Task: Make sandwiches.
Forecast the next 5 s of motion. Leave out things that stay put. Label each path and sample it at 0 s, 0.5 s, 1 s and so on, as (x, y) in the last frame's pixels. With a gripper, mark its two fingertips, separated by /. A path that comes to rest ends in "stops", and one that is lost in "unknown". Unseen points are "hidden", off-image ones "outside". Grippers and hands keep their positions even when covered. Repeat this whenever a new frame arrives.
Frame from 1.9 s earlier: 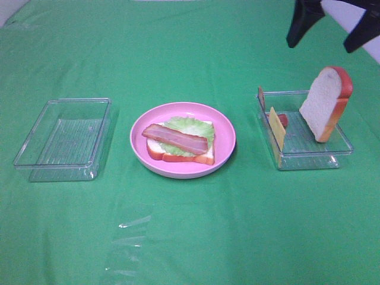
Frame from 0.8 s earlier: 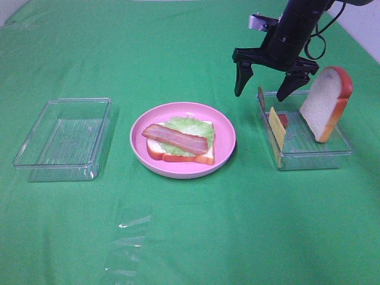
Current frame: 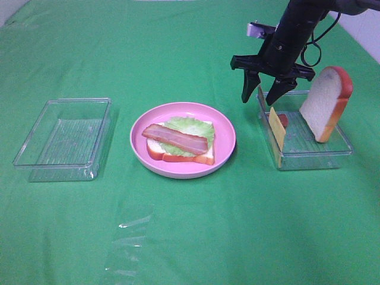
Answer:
bacon strip: (271, 112) (271, 112) (271, 112) (271, 111) (266, 104) (222, 86) (177, 74) (130, 96) (137, 117) (158, 130) (173, 128)
black gripper: (245, 103)/(270, 106) (251, 103)/(273, 105) (256, 104)/(269, 105) (261, 103)/(264, 103) (257, 93)/(260, 93) (222, 70)/(225, 75) (185, 55)/(188, 62) (137, 81)/(140, 89) (141, 102)/(144, 109) (172, 119)/(175, 125) (191, 117)/(194, 122)

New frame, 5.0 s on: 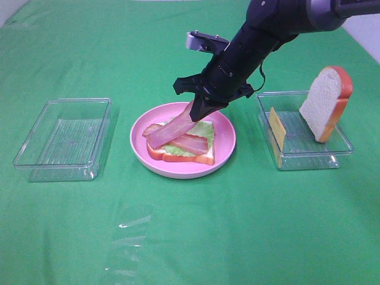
bacon strip: (173, 128) (177, 133) stops
yellow cheese slice: (277, 135) (277, 135) (277, 135) (277, 135) (277, 135) (277, 135) (277, 136) (283, 134) (274, 115) (195, 86) (155, 111)
black gripper: (191, 117)/(194, 122) (179, 107)/(215, 105) (211, 108)/(259, 105) (254, 113)/(308, 109) (260, 122)/(301, 119) (263, 131)/(290, 130) (269, 132)/(287, 131) (282, 128)/(285, 129) (271, 107)/(274, 109) (193, 77)/(196, 83) (151, 101)/(156, 107)

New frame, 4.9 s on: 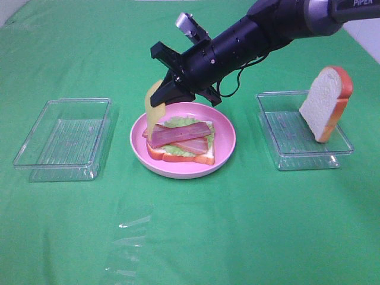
yellow cheese slice: (154, 109) (163, 120) (173, 131) (177, 135) stops
white bread slice: (327, 104) (327, 104) (327, 104) (327, 104) (327, 104) (327, 104) (327, 104) (326, 104) (325, 105) (331, 93) (313, 42)
black gripper: (150, 100)/(153, 107) (158, 106)/(176, 110) (167, 111)/(198, 113) (185, 86)/(230, 86) (248, 49)/(301, 50) (310, 49)/(364, 51) (305, 87)/(356, 88) (315, 97)/(347, 93) (322, 98)/(343, 92) (331, 84)/(348, 78) (318, 30)/(336, 31)

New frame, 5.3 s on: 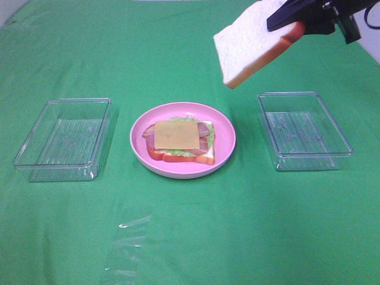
white bread slice: (257, 42) (208, 77) (191, 98) (177, 116) (180, 123) (182, 129) stops
black gripper: (268, 27)/(281, 36) (216, 68)/(230, 77) (197, 90)/(209, 98) (182, 108)/(195, 116) (198, 103)/(231, 110) (223, 98)/(270, 104) (284, 95)/(320, 99) (345, 91)/(370, 95) outside outside outside

